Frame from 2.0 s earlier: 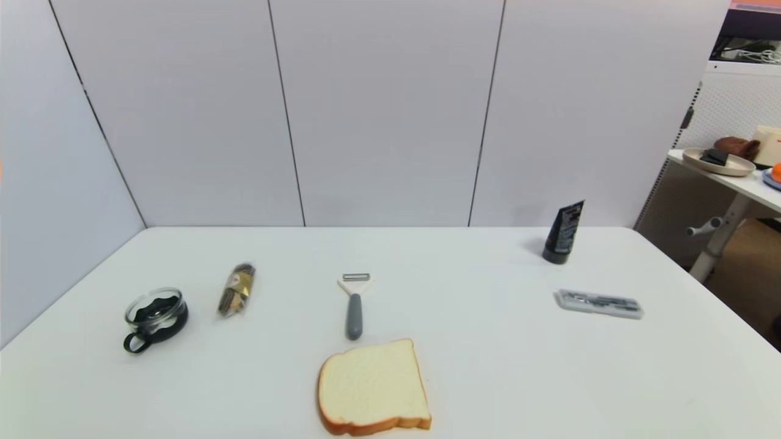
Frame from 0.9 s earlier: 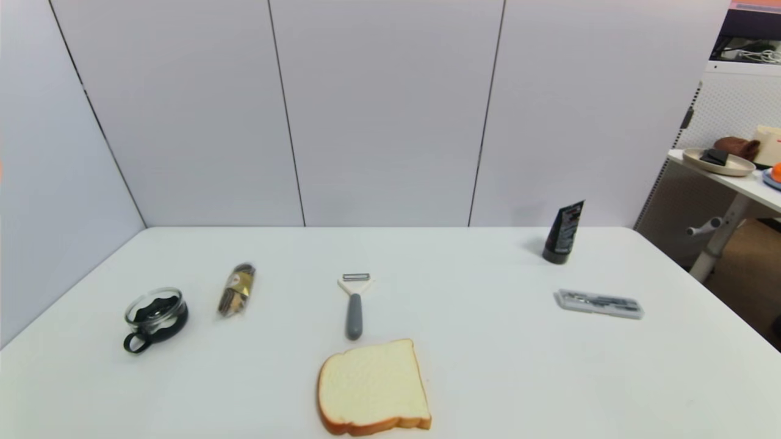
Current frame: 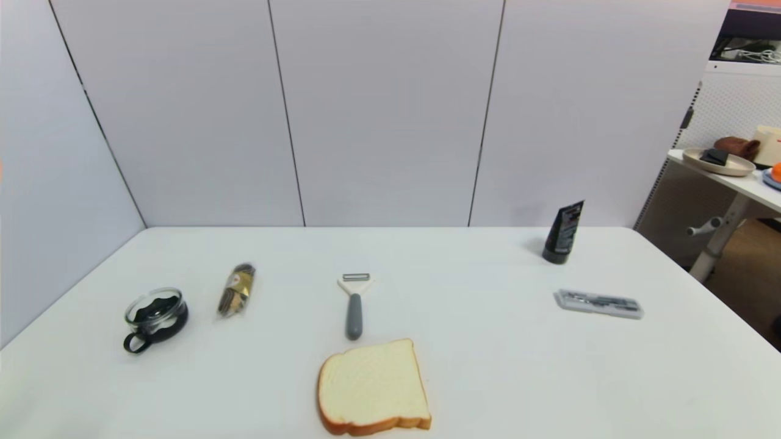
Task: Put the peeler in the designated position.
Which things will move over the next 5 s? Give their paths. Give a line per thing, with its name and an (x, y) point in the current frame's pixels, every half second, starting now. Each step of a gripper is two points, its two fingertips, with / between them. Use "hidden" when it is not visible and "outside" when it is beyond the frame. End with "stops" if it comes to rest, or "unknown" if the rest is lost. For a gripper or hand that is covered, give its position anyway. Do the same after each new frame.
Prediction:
robot's left gripper: outside outside (178, 109)/(254, 133) (312, 184)/(368, 211) (355, 252)/(412, 258) (315, 277)/(373, 277) (318, 290)/(376, 287) (325, 297)/(382, 294) (326, 298)/(384, 301) (321, 300)/(378, 302) (322, 305)/(378, 307)

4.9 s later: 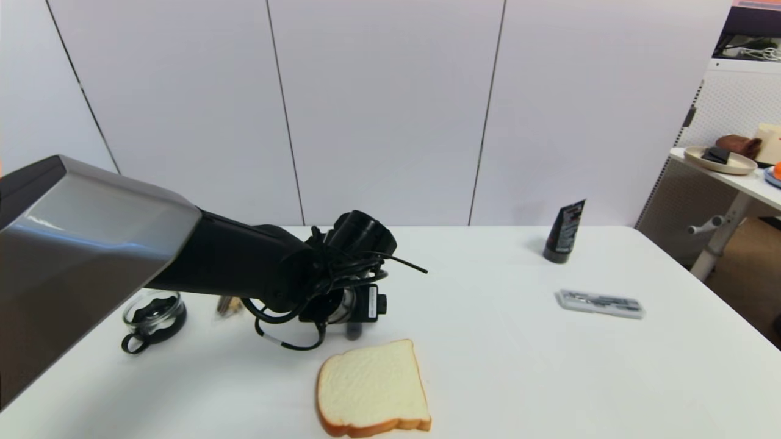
peeler with grey handle: (354, 306) (354, 306) (353, 300) (332, 285) (270, 255) (249, 250) (267, 269) (271, 282) (273, 291) stops
robot's left gripper: (322, 305)/(378, 307) (333, 306)/(369, 308) (348, 308)/(356, 308) (337, 280)/(346, 280) (238, 228)/(248, 229) (241, 250)/(250, 250) (261, 277)/(270, 277) (266, 288)/(274, 288) (261, 294)/(280, 295) (258, 257)/(299, 258) (131, 173)/(205, 179)

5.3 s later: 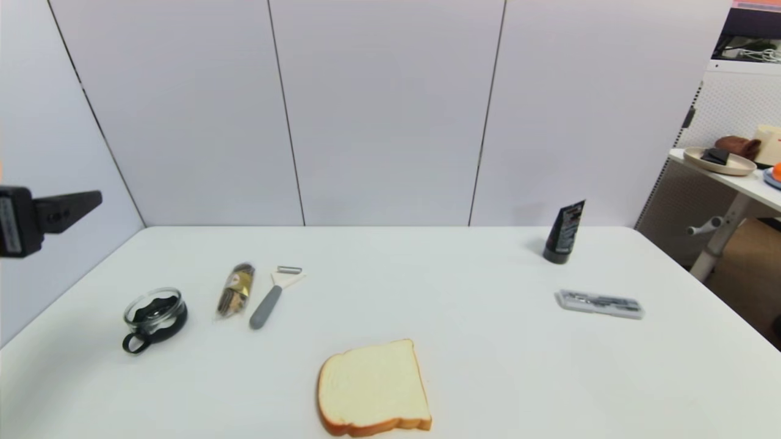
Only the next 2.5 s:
robot's left gripper: outside/(88, 195) outside/(74, 393) outside outside outside outside

